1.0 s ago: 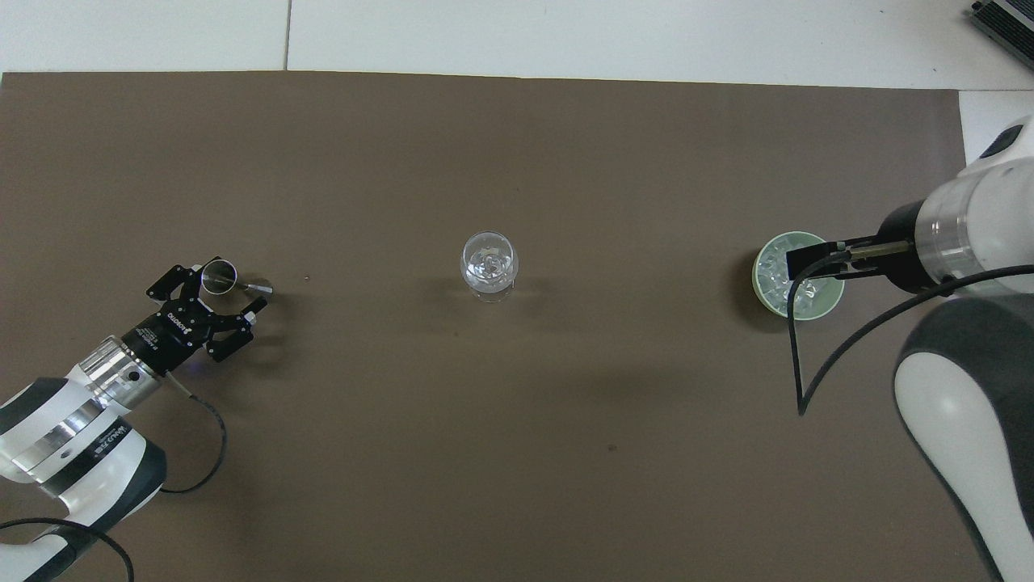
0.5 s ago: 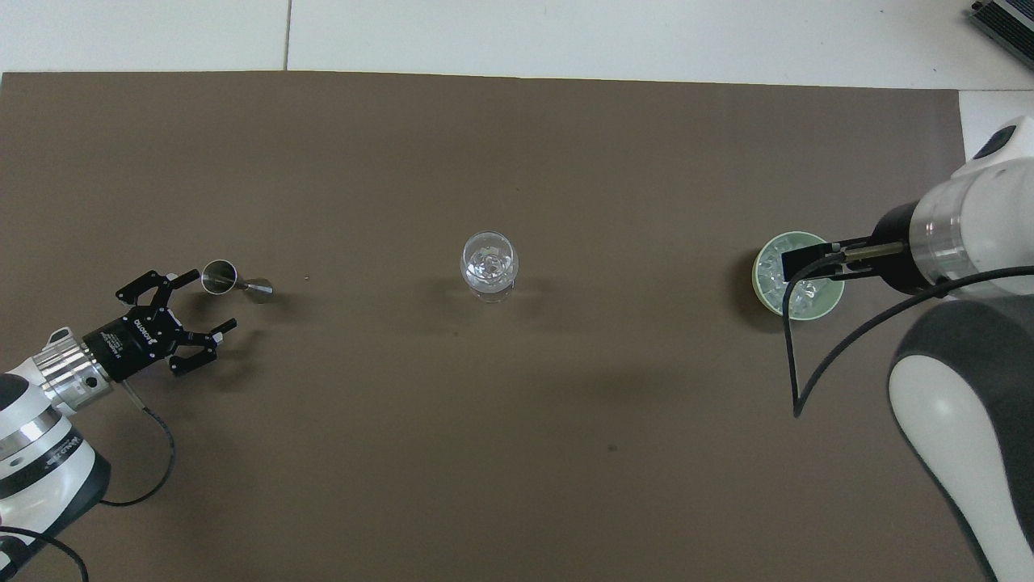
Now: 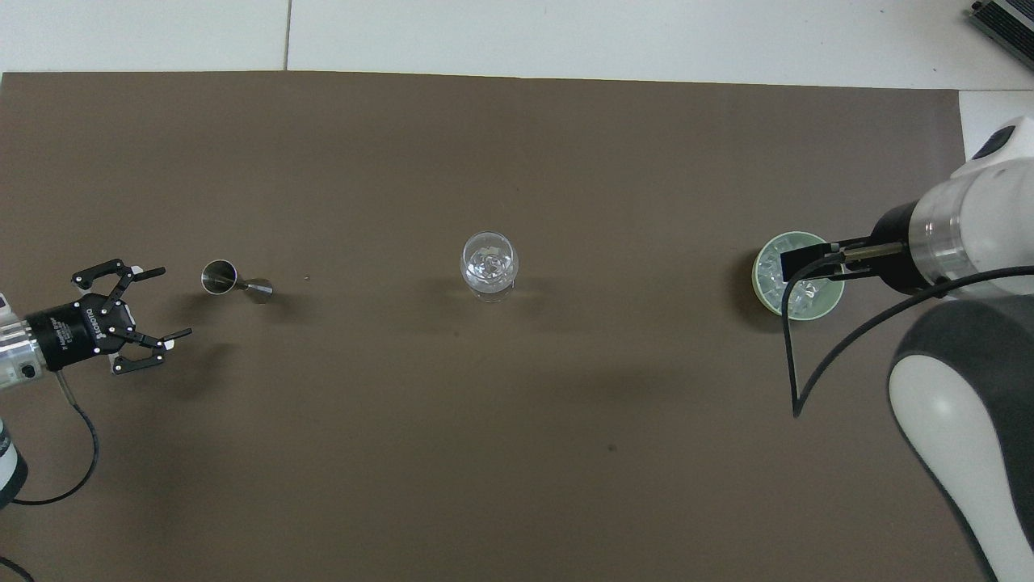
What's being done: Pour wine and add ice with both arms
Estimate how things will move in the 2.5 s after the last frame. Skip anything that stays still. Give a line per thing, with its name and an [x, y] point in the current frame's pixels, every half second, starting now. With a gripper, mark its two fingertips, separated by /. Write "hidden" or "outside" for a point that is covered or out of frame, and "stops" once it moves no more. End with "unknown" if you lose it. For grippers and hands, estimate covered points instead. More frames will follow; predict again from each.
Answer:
robot's left gripper: [164, 271]/[189, 326] [121, 266]/[129, 328] [72, 252]/[61, 316] [55, 249]/[22, 307] [33, 262]/outside [33, 255]/outside

